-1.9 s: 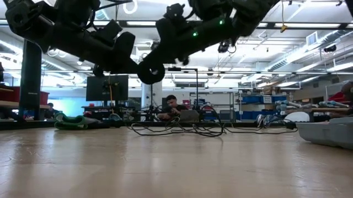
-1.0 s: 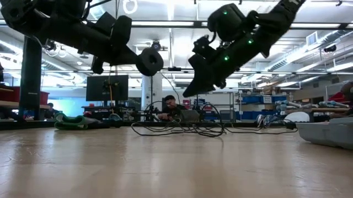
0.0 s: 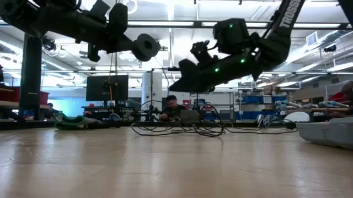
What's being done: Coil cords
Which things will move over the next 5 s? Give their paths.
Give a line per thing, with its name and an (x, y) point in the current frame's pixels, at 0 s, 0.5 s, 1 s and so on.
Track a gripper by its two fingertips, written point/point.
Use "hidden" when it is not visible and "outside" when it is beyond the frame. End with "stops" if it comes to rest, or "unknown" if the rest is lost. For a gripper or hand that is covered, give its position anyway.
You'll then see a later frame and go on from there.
black spool: (145, 47) (145, 50) (147, 59) (148, 74) (148, 80) (148, 83) (151, 79) (153, 74) (151, 73) (143, 79) (137, 74)
robot's left gripper: (137, 48)/(137, 48) (137, 49)/(137, 49) (138, 58)/(138, 58) (141, 73)/(141, 73) (138, 83)/(138, 83) (138, 84)/(138, 84) (144, 74)/(144, 74) (146, 68)/(146, 68) (146, 66)/(146, 66) (135, 75)/(135, 75) (131, 70)/(131, 70)
robot's right gripper: (168, 91)/(171, 91) (163, 93)/(163, 93) (131, 98)/(131, 98) (127, 86)/(127, 86) (133, 83)/(133, 83) (138, 71)/(138, 71) (134, 57)/(134, 57) (138, 67)/(138, 67) (143, 81)/(143, 81) (161, 101)/(161, 102) (187, 89)/(188, 90)

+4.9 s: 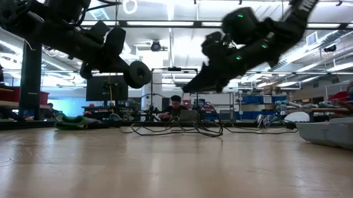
black spool: (137, 75) (139, 71) (140, 68) (141, 63) (141, 63) (142, 69) (142, 80) (143, 81) (144, 72) (142, 60) (141, 55)
robot's left gripper: (131, 70)/(131, 70) (133, 65)/(133, 65) (133, 63)/(133, 63) (134, 59)/(134, 59) (134, 58)/(134, 58) (136, 65)/(136, 65) (134, 78)/(134, 78) (135, 79)/(135, 79) (138, 69)/(138, 69) (134, 52)/(134, 52) (134, 51)/(134, 51)
robot's right gripper: (186, 90)/(186, 91) (164, 91)/(166, 93) (159, 83)/(163, 84) (161, 94)/(166, 95) (162, 98)/(162, 98) (134, 84)/(134, 84) (132, 75)/(132, 75) (155, 73)/(155, 73) (170, 98)/(171, 99) (200, 93)/(200, 93) (173, 92)/(175, 93)

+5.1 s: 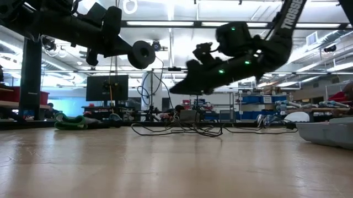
black spool: (141, 55) (141, 55) (141, 53) (140, 53) (140, 54) (141, 54) (141, 55) (141, 59) (144, 63) (147, 67) (150, 70)
long black cord: (180, 119) (180, 119) (191, 121) (200, 121) (197, 121) (195, 121) (195, 121) (195, 121) (194, 122) (193, 122) (191, 123)
robot's left gripper: (135, 51)/(135, 51) (135, 51)/(135, 51) (134, 49)/(134, 49) (133, 50)/(133, 50) (133, 50)/(133, 50) (134, 49)/(134, 49) (135, 53)/(135, 53) (135, 54)/(135, 54) (135, 53)/(135, 53) (137, 50)/(137, 50) (144, 67)/(144, 67)
robot's right gripper: (168, 89)/(171, 90) (167, 99)/(169, 99) (219, 111)/(219, 111) (286, 99)/(286, 99) (270, 84)/(271, 83) (193, 72)/(195, 72) (172, 85)/(176, 84) (171, 84)/(175, 82) (172, 85)/(172, 85) (155, 99)/(155, 99) (135, 99)/(135, 99)

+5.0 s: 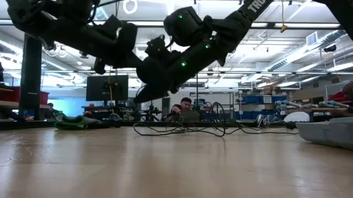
black spool: (150, 70) (149, 78) (147, 85) (148, 85) (148, 81) (150, 75) (152, 68) (153, 62) (154, 57) (155, 53) (156, 49)
robot's left gripper: (144, 67)/(144, 67) (140, 80)/(140, 80) (141, 82)/(141, 82) (143, 80)/(143, 80) (143, 75)/(143, 75) (144, 68)/(144, 68) (144, 66)/(144, 66) (146, 58)/(146, 58) (147, 52)/(147, 52) (148, 51)/(148, 51) (148, 46)/(148, 46)
robot's right gripper: (135, 99)/(135, 99) (136, 86)/(136, 86) (148, 74)/(148, 74) (145, 69)/(145, 69) (163, 98)/(163, 98) (191, 105)/(191, 105) (190, 92)/(191, 94) (180, 75)/(183, 77) (181, 76)/(183, 79) (175, 74)/(177, 77) (168, 81)/(168, 81)

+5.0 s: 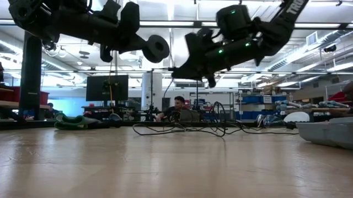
black spool: (156, 49) (149, 66) (146, 79) (147, 81) (146, 86) (147, 84) (142, 74) (140, 75) (143, 72) (145, 69) (147, 66)
robot's left gripper: (148, 46)/(148, 46) (143, 63)/(143, 63) (144, 62)/(144, 62) (146, 67)/(146, 67) (141, 79)/(141, 79) (143, 75)/(143, 75) (137, 68)/(137, 68) (137, 68)/(137, 68) (139, 65)/(139, 65) (140, 62)/(140, 62) (142, 60)/(142, 60)
robot's right gripper: (168, 81)/(168, 81) (136, 82)/(136, 82) (140, 82)/(140, 82) (136, 72)/(136, 72) (148, 70)/(148, 70) (169, 85)/(169, 86) (186, 100)/(186, 100) (204, 85)/(204, 85) (179, 77)/(179, 77) (164, 79)/(166, 80) (163, 74)/(164, 76)

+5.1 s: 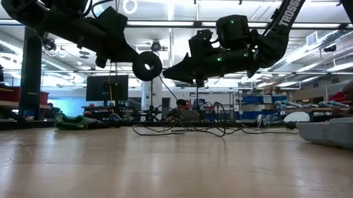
black spool: (147, 66) (147, 66) (147, 67) (147, 68) (147, 69) (144, 71) stops
robot's left gripper: (143, 60)/(143, 60) (143, 59)/(143, 59) (143, 61)/(143, 61) (141, 65)/(141, 65) (139, 71)/(139, 71) (134, 72)/(134, 72) stops
robot's right gripper: (163, 73)/(164, 75) (159, 68)/(159, 68) (159, 67)/(159, 67) (159, 63)/(159, 63) (159, 62)/(159, 62) (180, 76)/(181, 76) (187, 90)/(188, 91) (153, 87)/(155, 89) (154, 89)/(155, 89) (151, 55)/(151, 55) (158, 80)/(158, 80)

